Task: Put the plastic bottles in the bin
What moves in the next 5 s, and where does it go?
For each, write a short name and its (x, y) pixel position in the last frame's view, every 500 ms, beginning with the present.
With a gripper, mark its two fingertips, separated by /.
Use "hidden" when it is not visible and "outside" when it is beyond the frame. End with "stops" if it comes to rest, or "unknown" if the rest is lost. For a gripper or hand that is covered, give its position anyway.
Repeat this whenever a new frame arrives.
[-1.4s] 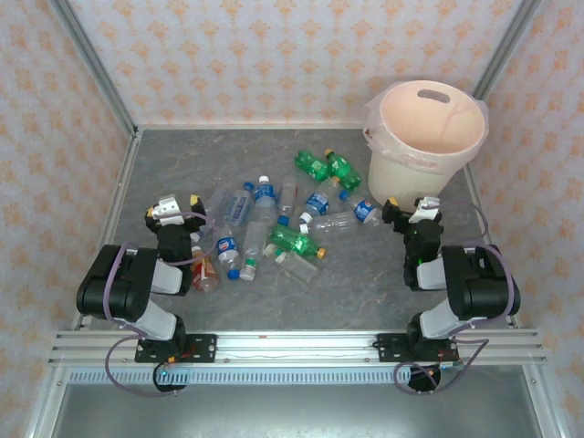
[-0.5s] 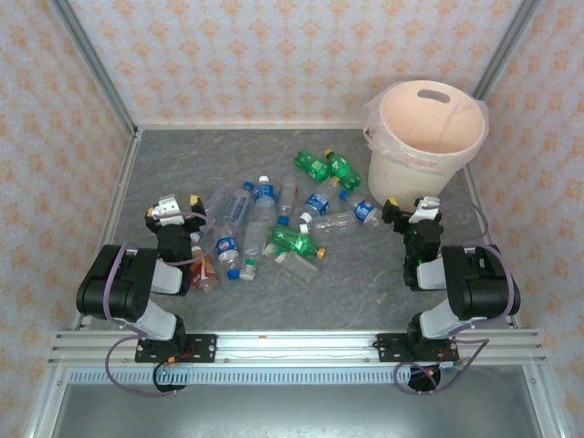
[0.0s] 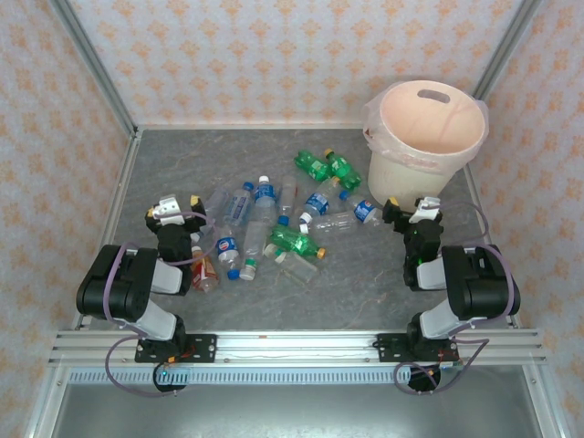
clear square bottle: (297, 266) (297, 266) (297, 266) (297, 266) (297, 266) (297, 266) (297, 266) (296, 267) (293, 266) (295, 245) (334, 170)
robot's left gripper: (158, 206)/(191, 198) (144, 177)/(174, 159) (179, 186)/(205, 169) (208, 211)/(232, 198) (204, 224)/(230, 210) (195, 225)/(222, 213) (194, 227)/(221, 216) (194, 226)/(222, 215) (195, 223)/(223, 212) (204, 206)/(232, 196) (215, 196)/(240, 188)
robot's right gripper: (395, 199)/(425, 205) (415, 191)/(443, 206) (420, 177)/(441, 199) (358, 179)/(386, 190) (284, 226)/(316, 218) (274, 253)/(295, 241) (280, 269)/(300, 254) (282, 280)/(300, 265) (283, 277)/(296, 266) (284, 247)/(300, 238) (324, 164)/(343, 163)

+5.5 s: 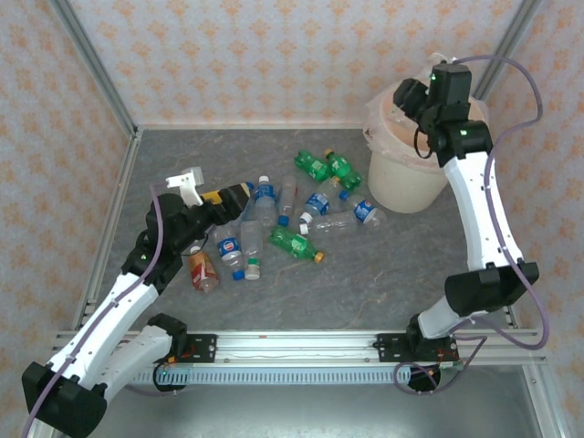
clear square bottle: (412, 99) (420, 111) hidden hidden hidden hidden hidden hidden hidden hidden hidden
robot's left gripper: (221, 191)/(244, 186) (217, 185)/(240, 179) (217, 183)/(241, 177) (219, 183)/(244, 176) (205, 187)/(232, 179) (191, 198)/(220, 191) (184, 205)/(214, 198) (187, 207)/(217, 201) stops
robot's right gripper: (404, 91)/(420, 101) (415, 98)/(432, 112) (412, 90)/(439, 112) (359, 98)/(395, 111) (297, 158)/(334, 152) (276, 189)/(308, 176) (271, 230)/(289, 217) (277, 245)/(294, 232) (278, 253)/(296, 240) (279, 253)/(293, 242) (277, 248)/(290, 238)

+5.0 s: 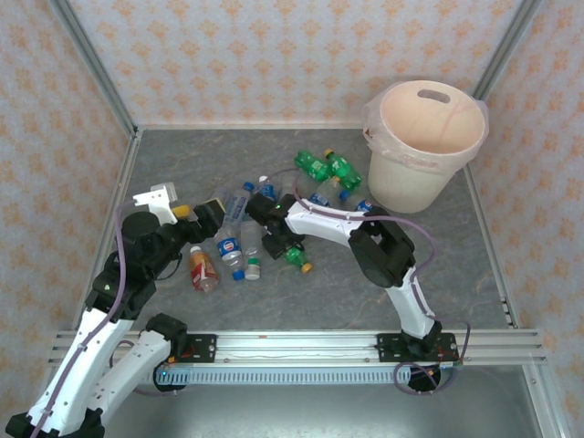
green bottle with yellow cap: (287, 249) (288, 228) (315, 183) (372, 148) (425, 109) hidden hidden hidden hidden hidden hidden
robot's left gripper: (188, 207)/(218, 201) (197, 201)/(226, 197) (216, 182)/(243, 180) (238, 181)/(264, 182) (238, 182)/(264, 184) (233, 182)/(260, 183) (228, 184)/(256, 183) (224, 188)/(253, 184) (198, 219)/(228, 203) (175, 263)/(201, 240) (191, 278)/(213, 257)
robot's right gripper: (278, 251)/(291, 241) (273, 232)/(287, 223) (296, 184)/(313, 180) (357, 141)/(375, 145) (425, 91)/(441, 103) (434, 93)/(449, 107) (427, 91)/(451, 112) (404, 94)/(434, 116) (350, 117)/(383, 130) (331, 134)/(363, 142) (330, 133)/(363, 140)

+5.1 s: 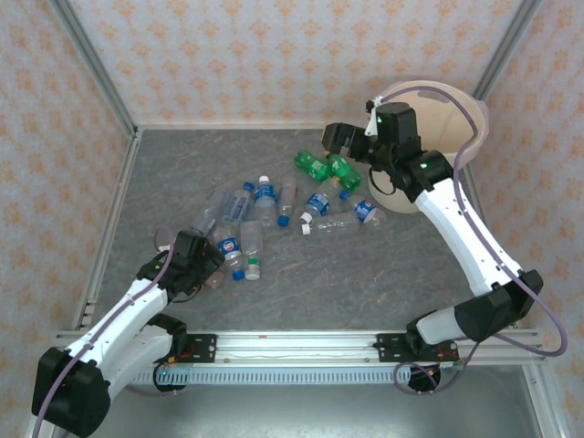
bottle with red and gold label: (205, 269) (206, 268) (203, 266) (196, 229) (219, 195) (249, 172) (277, 169) (283, 171) (293, 162) (328, 138) (416, 109)
robot's left gripper: (195, 278)/(216, 258) (199, 280)/(215, 263) (199, 273)/(210, 261) (197, 239)/(209, 227) (213, 202)/(228, 195) (247, 180)/(263, 178) (271, 177)/(287, 179) (275, 177)/(291, 181) (271, 177)/(295, 181) (255, 170)/(288, 175) (247, 175)/(280, 177)
robot's right gripper: (329, 134)/(361, 142) (326, 132)/(358, 139) (326, 132)/(358, 139) (326, 129)/(358, 137) (326, 124)/(358, 133) (317, 122)/(341, 129) (286, 132)/(303, 135) (271, 144)/(282, 145) (274, 143)/(281, 144) (325, 113)/(332, 116) (436, 83)/(443, 90)

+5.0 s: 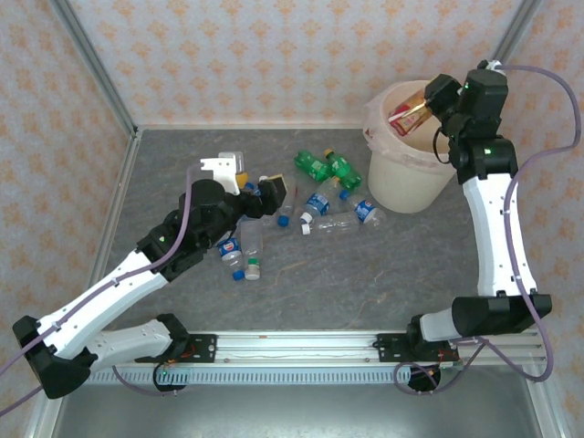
bottle with red and gold label: (416, 109) (424, 118) hidden hidden hidden hidden hidden hidden hidden hidden hidden
Pepsi bottle with blue cap: (229, 251) (229, 251) (229, 251) (229, 251) (229, 251) (229, 251) (229, 251) (231, 251) (232, 244) (233, 226) (234, 207)
robot's left gripper: (246, 175)/(280, 177) (239, 180)/(273, 179) (234, 188)/(268, 186) (227, 200)/(261, 192) (211, 237)/(238, 225) (214, 253)/(235, 243) (217, 258)/(238, 249) (218, 259)/(239, 250) (219, 262)/(238, 255) (220, 257)/(235, 251) (228, 215)/(243, 211)
robot's right gripper: (437, 83)/(443, 90) (449, 91)/(456, 98) (432, 89)/(457, 109) (412, 88)/(443, 109) (356, 100)/(390, 112) (331, 105)/(366, 114) (331, 106)/(367, 114) (331, 106)/(367, 114) (331, 106)/(367, 114) (328, 108)/(363, 116) (306, 125)/(335, 130)

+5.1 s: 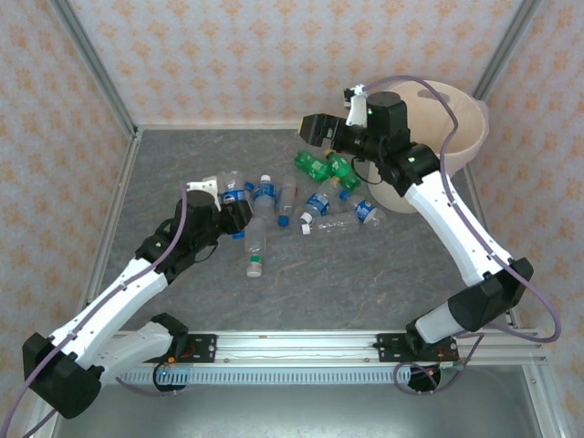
Pepsi bottle with blue cap: (235, 203) (245, 197) (253, 193) (254, 193) (264, 185) (292, 160) (362, 117) (409, 100) (420, 113) (426, 121) hidden
robot's left gripper: (232, 208)/(247, 205) (251, 196)/(266, 197) (253, 195)/(268, 196) (255, 195)/(270, 197) (253, 194)/(271, 196) (236, 188)/(267, 188) (224, 186)/(256, 182) (223, 187)/(255, 183) (224, 189)/(256, 185) (225, 192)/(258, 188) (229, 197)/(261, 193)
robot's right gripper: (301, 126)/(327, 130) (257, 162)/(277, 161) (244, 175)/(263, 174) (242, 178)/(257, 177) (243, 176)/(256, 175) (280, 143)/(294, 146) (377, 78)/(391, 88) (436, 72)/(454, 85) (435, 94)/(453, 106) (428, 101)/(447, 111) (410, 98)/(443, 115)

